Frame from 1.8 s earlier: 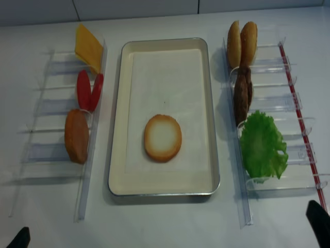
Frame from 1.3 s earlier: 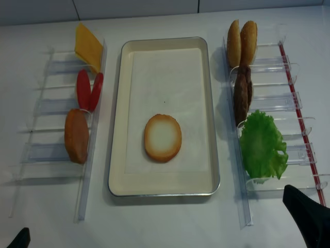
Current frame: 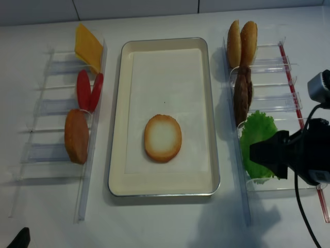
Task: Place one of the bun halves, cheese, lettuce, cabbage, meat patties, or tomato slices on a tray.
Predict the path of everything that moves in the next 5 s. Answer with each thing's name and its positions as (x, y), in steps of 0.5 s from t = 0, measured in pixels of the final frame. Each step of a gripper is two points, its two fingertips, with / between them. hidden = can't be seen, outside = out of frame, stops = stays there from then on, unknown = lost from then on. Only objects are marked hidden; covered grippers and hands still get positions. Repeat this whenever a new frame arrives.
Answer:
round green lettuce leaf: (259, 145) (259, 145) (260, 144) (249, 128) (235, 106) (207, 95) (157, 118) (140, 132) (150, 134) (156, 134) (161, 134)
right gripper: (251, 147)/(252, 159) (252, 143)/(265, 156) (258, 140)/(263, 149) (251, 122)/(252, 131) (238, 100)/(239, 110) (211, 87)/(212, 99) (154, 104)/(157, 117) (130, 115)/(132, 126) (137, 120)/(140, 130) (143, 117)/(146, 126) (149, 115)/(153, 125)

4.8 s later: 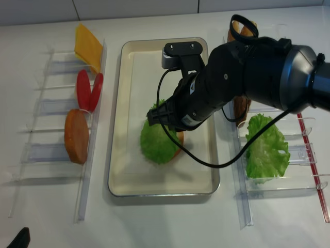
round green lettuce leaf: (160, 133) (162, 135) (163, 137) stops
right gripper: (147, 114)/(150, 123) (153, 118)/(159, 127) (158, 122)/(168, 131) (165, 125)/(179, 132) (176, 120)/(194, 124) (194, 107)/(213, 109) (213, 86)/(231, 90) (268, 63)/(284, 87) outside outside outside

